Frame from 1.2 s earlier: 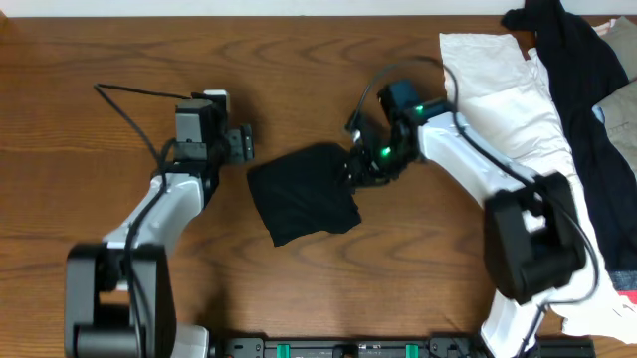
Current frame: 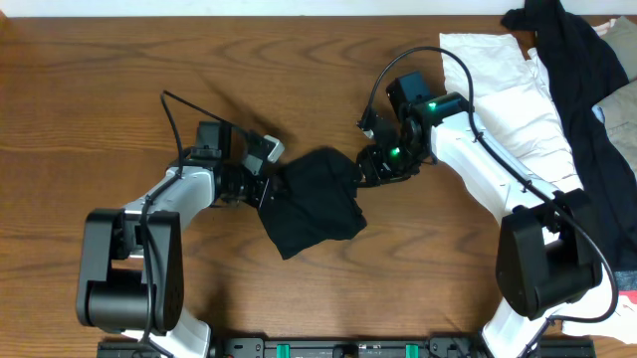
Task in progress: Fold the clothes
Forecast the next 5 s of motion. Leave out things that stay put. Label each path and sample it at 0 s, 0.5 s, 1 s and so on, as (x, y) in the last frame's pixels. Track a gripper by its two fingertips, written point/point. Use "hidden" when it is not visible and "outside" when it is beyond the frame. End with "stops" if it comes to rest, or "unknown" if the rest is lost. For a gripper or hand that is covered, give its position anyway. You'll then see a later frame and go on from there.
folded black garment: (312, 201) (256, 152) (168, 145) (152, 150) stops
robot's left gripper: (279, 186)/(286, 189) (209, 148)/(212, 148) (126, 160)/(128, 159) (99, 174)/(134, 156) (81, 166)/(123, 145) (147, 152)/(192, 142) (213, 143)/(258, 147) (198, 152)/(249, 158) (179, 206)/(236, 214) (179, 214)/(235, 217) (179, 215)/(235, 217)
robot's right gripper: (353, 183)/(368, 180) (355, 185)/(370, 182) (358, 185)/(374, 183) (358, 185)/(374, 183) (359, 183)/(374, 180) (366, 178)/(383, 174) (378, 137)/(420, 133) (414, 133)/(464, 129) (422, 180)/(476, 174) (430, 206)/(483, 202) (431, 205)/(484, 202)

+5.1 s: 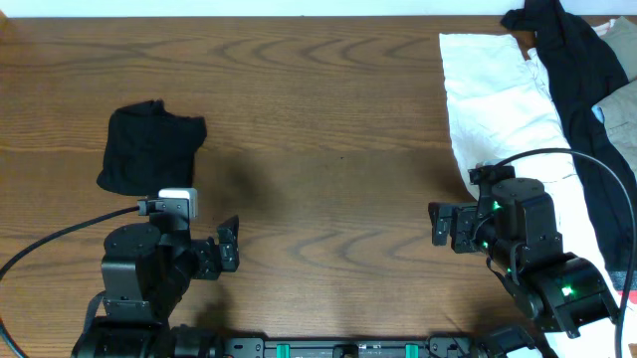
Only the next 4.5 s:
robot's left gripper: (179, 215)/(235, 217) (179, 215)/(234, 217) (179, 215)/(234, 218) (179, 215)/(234, 218) (179, 215)/(234, 218) (179, 215)/(234, 218) (175, 224)/(231, 228) (164, 214)/(218, 212) (161, 204)/(215, 201) (161, 204)/(215, 201)
robot's right gripper: (431, 205)/(484, 202) (433, 201)/(487, 191) (472, 194)/(534, 189) (482, 191)/(542, 193) (469, 199)/(526, 197) stops

